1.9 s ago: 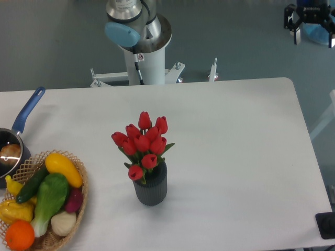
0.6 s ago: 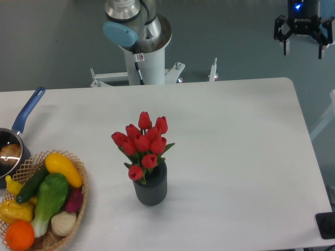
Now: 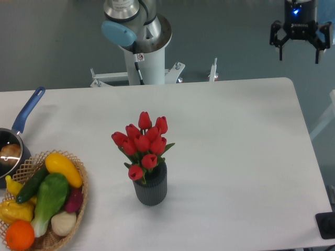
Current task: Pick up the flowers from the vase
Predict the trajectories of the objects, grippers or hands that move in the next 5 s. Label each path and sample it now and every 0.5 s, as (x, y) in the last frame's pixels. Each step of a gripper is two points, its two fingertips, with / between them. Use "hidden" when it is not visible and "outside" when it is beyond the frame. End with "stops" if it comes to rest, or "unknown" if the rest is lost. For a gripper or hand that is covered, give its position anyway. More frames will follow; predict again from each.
gripper: (316, 61)/(283, 59) (315, 63)/(281, 61) (302, 75)/(269, 72) (274, 103)/(245, 94) (251, 117)/(222, 105) (221, 135)/(193, 118) (203, 143)/(177, 124) (190, 142)/(166, 124) (182, 144)/(158, 124) (175, 150)/(152, 129) (171, 154)/(149, 133)

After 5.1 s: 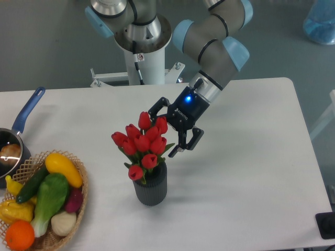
red tulip bouquet: (144, 149) (144, 149) (144, 149) (143, 150) (142, 151) (141, 153) (141, 154) (140, 155) (140, 153) (141, 148) (145, 139)
gripper: (171, 154)/(149, 133) (165, 160)/(144, 138) (164, 164)/(143, 142) (160, 170)/(139, 147) (158, 170)/(138, 148) (154, 170)/(140, 154) (151, 169)/(141, 157) (150, 168)/(141, 158) (148, 166)/(140, 157) (148, 159)/(139, 150) (155, 153)/(145, 144)

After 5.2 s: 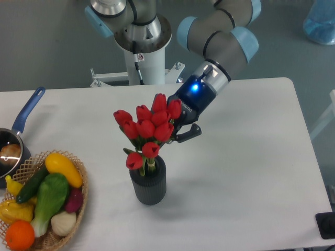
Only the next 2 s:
red tulip bouquet: (147, 134) (146, 120) (144, 105) (156, 90) (167, 76)
gripper: (157, 148)/(147, 139) (157, 137)/(145, 128) (154, 124)/(142, 114) (154, 112)/(141, 102) (173, 96)/(158, 86)

